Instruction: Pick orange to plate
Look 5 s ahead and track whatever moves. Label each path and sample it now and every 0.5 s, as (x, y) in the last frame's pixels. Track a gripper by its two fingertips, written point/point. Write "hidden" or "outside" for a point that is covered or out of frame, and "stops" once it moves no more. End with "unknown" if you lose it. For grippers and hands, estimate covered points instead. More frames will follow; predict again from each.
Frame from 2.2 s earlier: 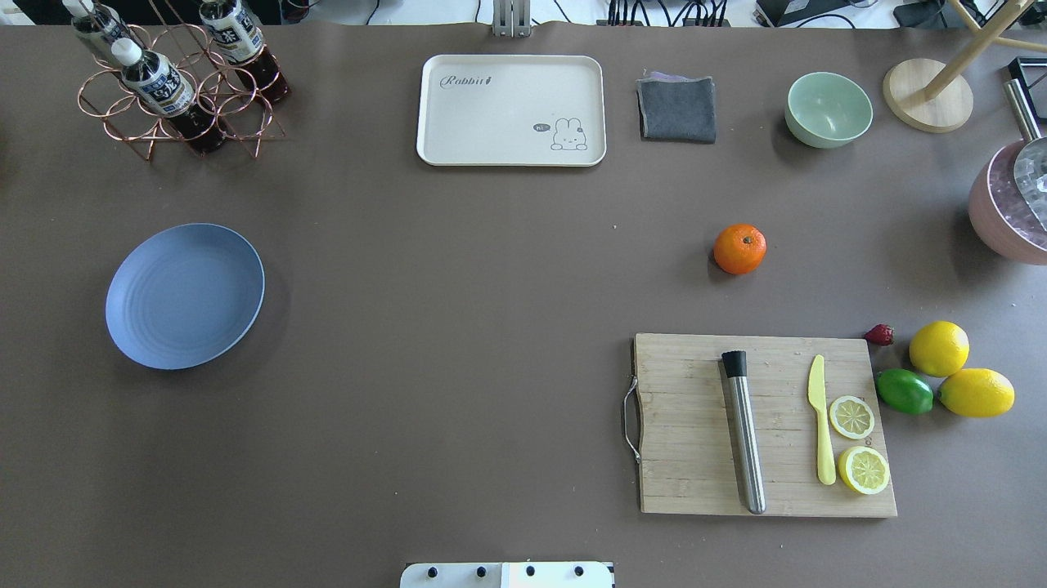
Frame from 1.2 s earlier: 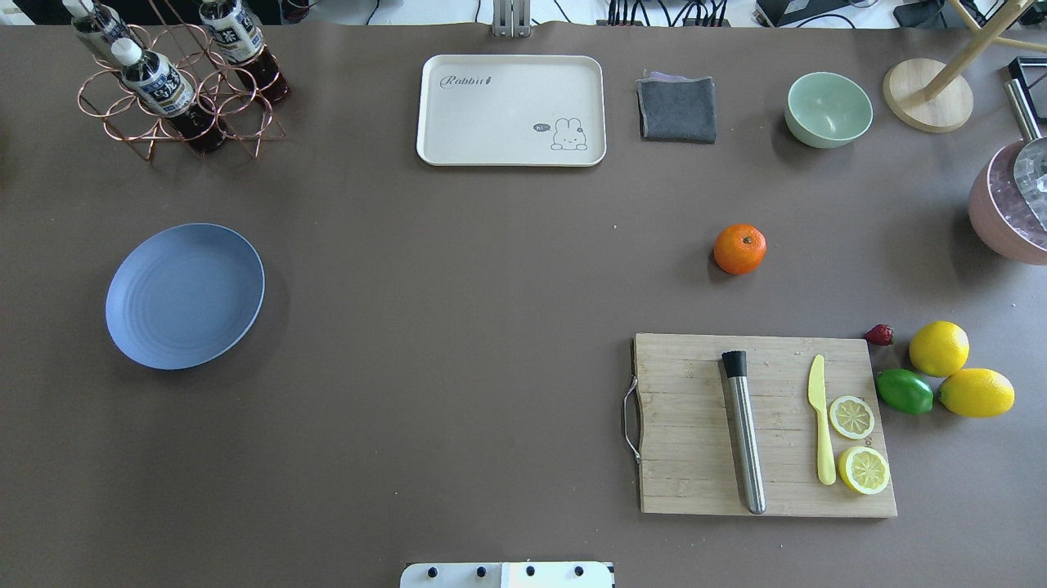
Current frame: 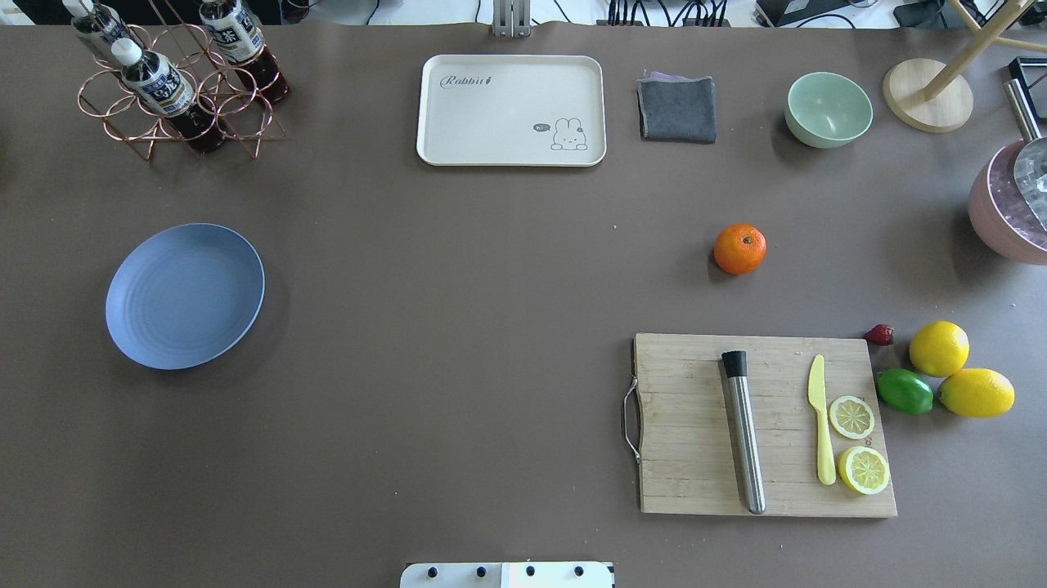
robot's left gripper: outside outside outside outside outside outside outside (49, 197)/(96, 204) (85, 230)/(130, 235) (103, 258)/(148, 264) (109, 271)/(153, 277)
robot's right gripper: outside outside outside outside outside outside outside (1023, 168)/outside (982, 160)/(1045, 166) (969, 158)/(1032, 167) (965, 160)/(1028, 168)

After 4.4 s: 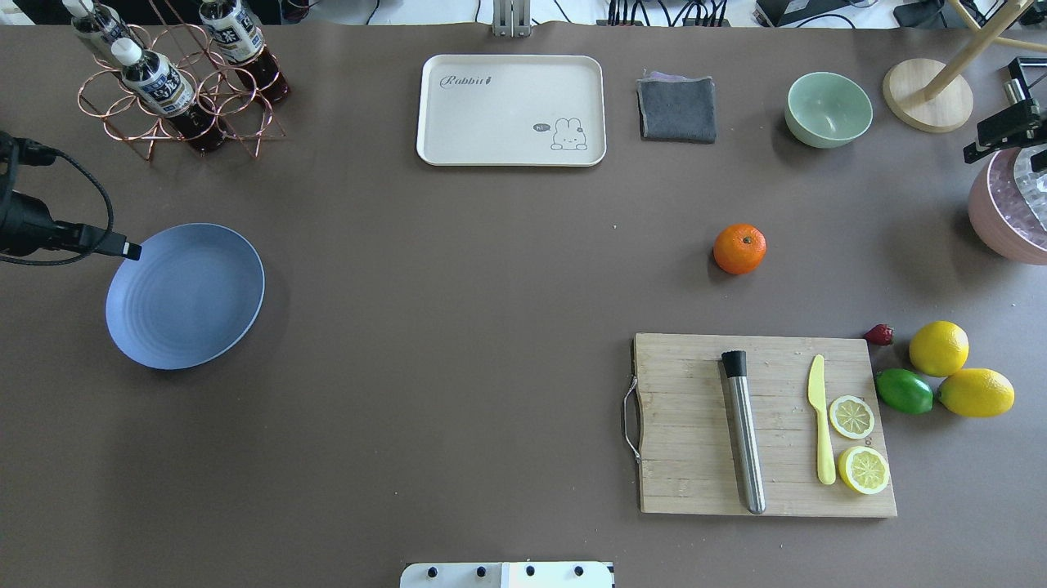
blue plate: (185, 296) (185, 296) (185, 296) (192, 296) (202, 290) (229, 258) (357, 259) (492, 297) (522, 319) (523, 331) (526, 340)
robot's left gripper: (100, 253)/(145, 259) (106, 268)/(151, 274) (117, 279)/(160, 286) (140, 285)/(152, 287) (145, 274)/(148, 275) (177, 237)/(179, 237) (302, 252)/(305, 251) (423, 298)/(426, 297) (448, 319)/(451, 318) (450, 328)/(453, 328) (453, 337)/(456, 337)
robot's right gripper: (971, 158)/(1034, 166) (966, 160)/(1029, 168) (964, 161)/(1026, 169) (962, 159)/(1025, 168) (955, 163)/(1018, 172) (928, 161)/(990, 169) (855, 165)/(916, 172) (780, 188)/(839, 195) (722, 223)/(779, 227) (710, 237)/(767, 239) (717, 234)/(774, 236)

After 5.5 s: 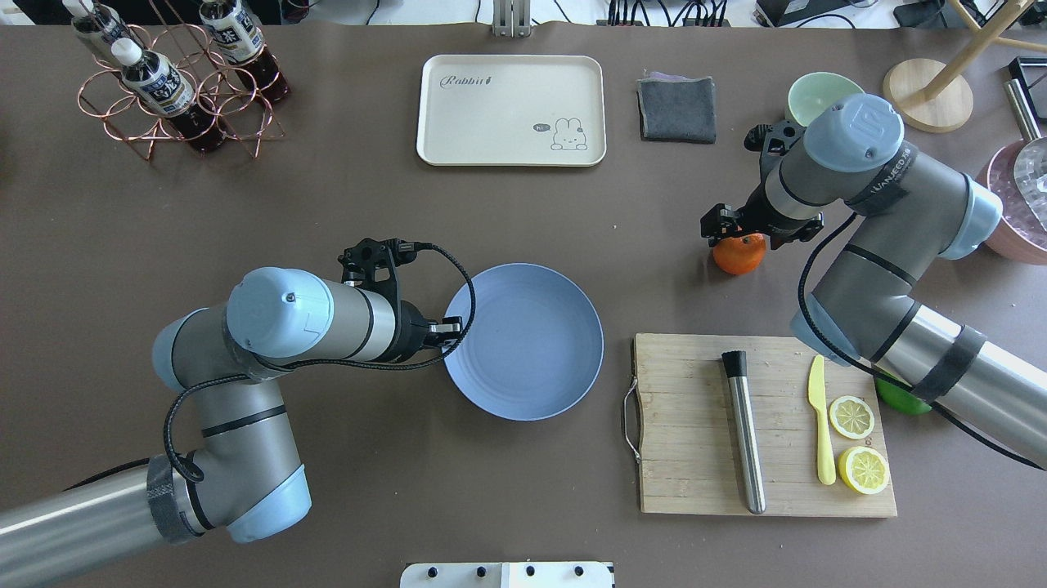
orange: (739, 248) (739, 248) (739, 248) (732, 243) (720, 234) (645, 256) (566, 301) (531, 329) (520, 330) stops
robot's left gripper: (452, 339)/(454, 339) (453, 344)/(456, 344) (451, 340)/(455, 340) (427, 325)/(465, 319) (381, 273)/(437, 281) (343, 241)/(398, 259) (266, 227)/(321, 250) (165, 195)/(223, 223) (42, 162)/(103, 195) outside outside
robot's right gripper: (716, 240)/(773, 242) (715, 242)/(771, 244) (716, 245)/(770, 247) (712, 243)/(757, 245) (691, 225)/(737, 229) (613, 239)/(664, 247) (535, 295)/(587, 300) (506, 323)/(556, 325) (500, 322)/(548, 324) (489, 315)/(550, 320) (553, 215)/(624, 227)

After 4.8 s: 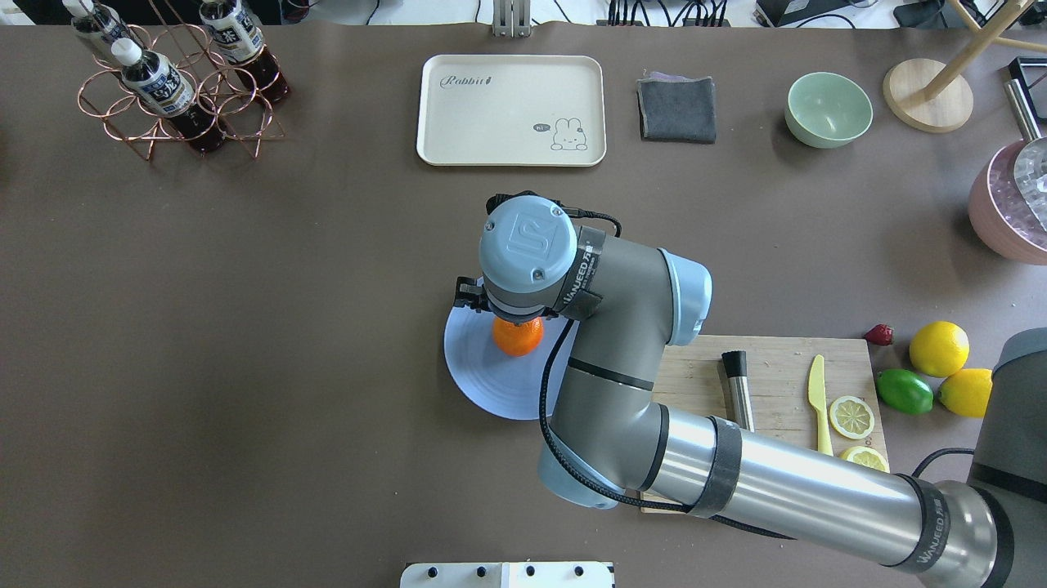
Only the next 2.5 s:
robot's right gripper: (496, 272)/(561, 282) (708, 159)/(782, 166) (1023, 168)/outside outside outside outside

